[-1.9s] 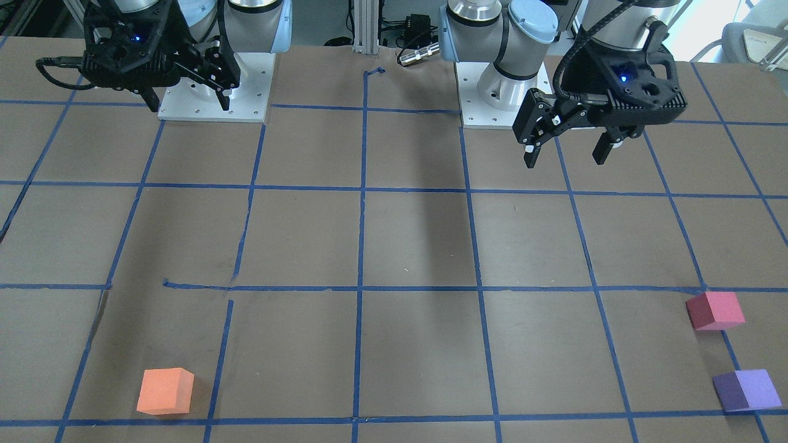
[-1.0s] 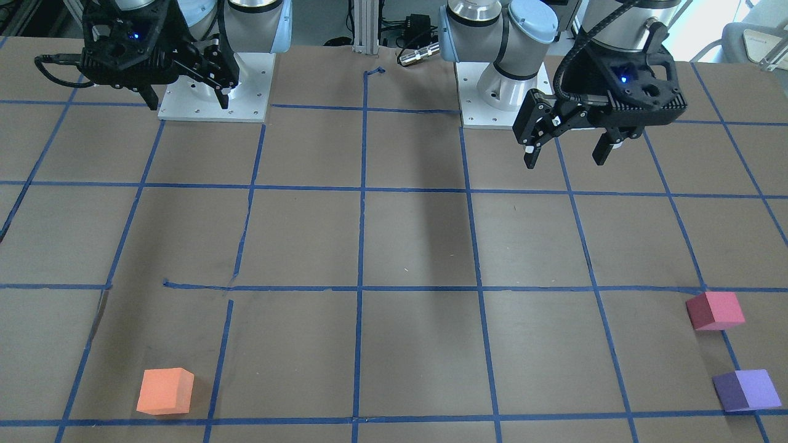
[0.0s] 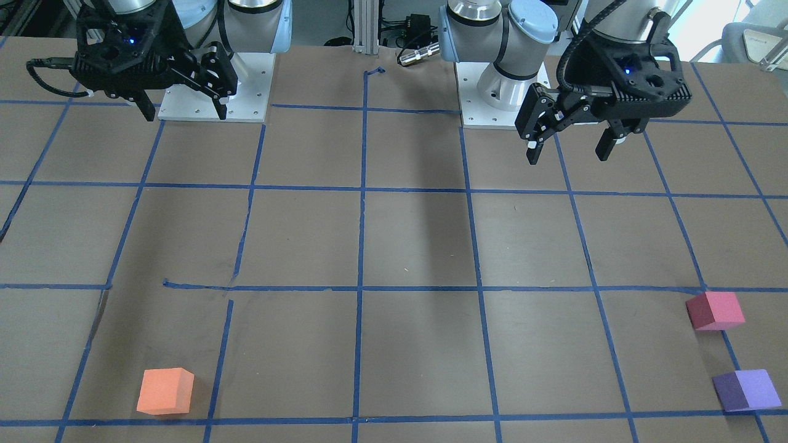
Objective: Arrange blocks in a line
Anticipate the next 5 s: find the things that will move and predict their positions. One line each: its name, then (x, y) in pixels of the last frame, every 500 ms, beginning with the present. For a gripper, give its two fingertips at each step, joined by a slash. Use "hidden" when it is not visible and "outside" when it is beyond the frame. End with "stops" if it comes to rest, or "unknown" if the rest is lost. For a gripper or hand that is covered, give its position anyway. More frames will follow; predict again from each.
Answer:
orange block: (165, 391) (165, 391) (165, 391) (165, 391) (165, 391) (165, 391) (164, 392) (163, 394) (164, 396) (236, 385) (325, 354)
robot's right gripper: (221, 116)/(155, 116) (205, 158)/(138, 158) (193, 224)/(128, 222) (190, 305)/(128, 306) (173, 364)/(114, 367) (179, 385)/(123, 388) (186, 391)/(132, 395) (190, 392)/(138, 397) (180, 399)/(148, 400) (240, 390)/(206, 391) (345, 354)/(313, 359)

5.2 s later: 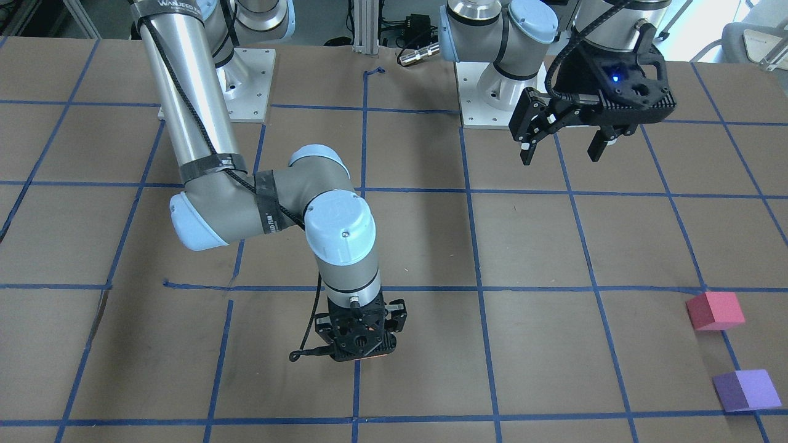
orange block: (366, 340) (375, 335) (384, 330) (385, 329) (385, 329) (385, 329) (385, 329) (385, 329) (385, 329) (387, 330) (397, 336)
robot's left gripper: (587, 158)/(526, 162) (587, 159)/(526, 162) (587, 159)/(526, 163) (585, 168)/(524, 171) (584, 223)/(523, 226) (552, 294)/(496, 295) (471, 322)/(417, 323) (423, 330)/(372, 330) (405, 330)/(357, 329) (403, 335)/(358, 334) (399, 339)/(371, 338)
robot's right gripper: (377, 340)/(347, 345) (398, 334)/(370, 337) (398, 335)/(369, 335) (406, 330)/(361, 331) (391, 311)/(340, 311) (303, 262)/(244, 263) (220, 199)/(153, 205) (210, 171)/(143, 177) (212, 163)/(145, 169) (210, 152)/(145, 151) (209, 138)/(142, 137)

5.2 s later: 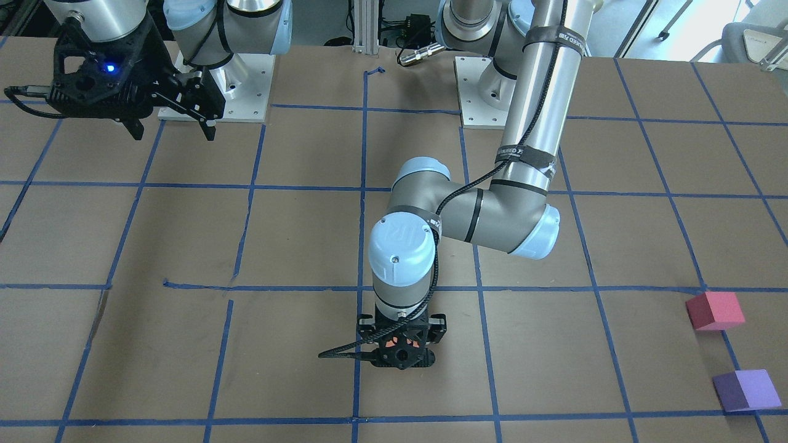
orange block: (401, 338) (504, 352) (605, 365) (687, 356) (737, 350) (742, 348) (747, 346) (748, 345) (745, 346) (740, 346) (734, 347)
robot's left gripper: (417, 346)/(389, 347) (518, 376)/(489, 382) (619, 371)/(592, 377) (715, 362)/(686, 363) (764, 354)/(735, 356) (769, 351)/(742, 354) (767, 351)/(742, 354) (763, 354)/(738, 356) (757, 354)/(732, 356) (745, 356)/(721, 358) (739, 356)/(716, 358)
robot's right gripper: (210, 136)/(144, 135) (212, 135)/(147, 134) (216, 135)/(152, 135) (225, 134)/(162, 134) stops

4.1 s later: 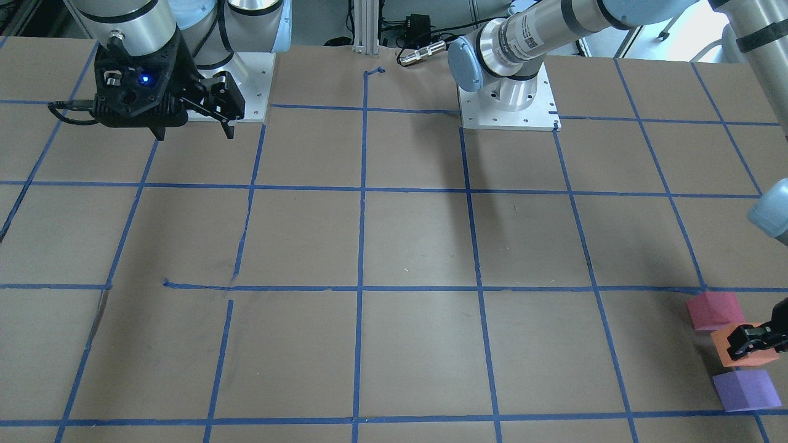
robot's left gripper: (755, 355)/(730, 356) (743, 356)/(719, 358) (739, 357)/(715, 358) (742, 355)/(718, 356) (741, 353)/(718, 355) (740, 354)/(717, 355) (743, 353)/(712, 355) (759, 343)/(714, 344) outside/(736, 249) (773, 158)/(713, 155) (652, 164)/(589, 163)

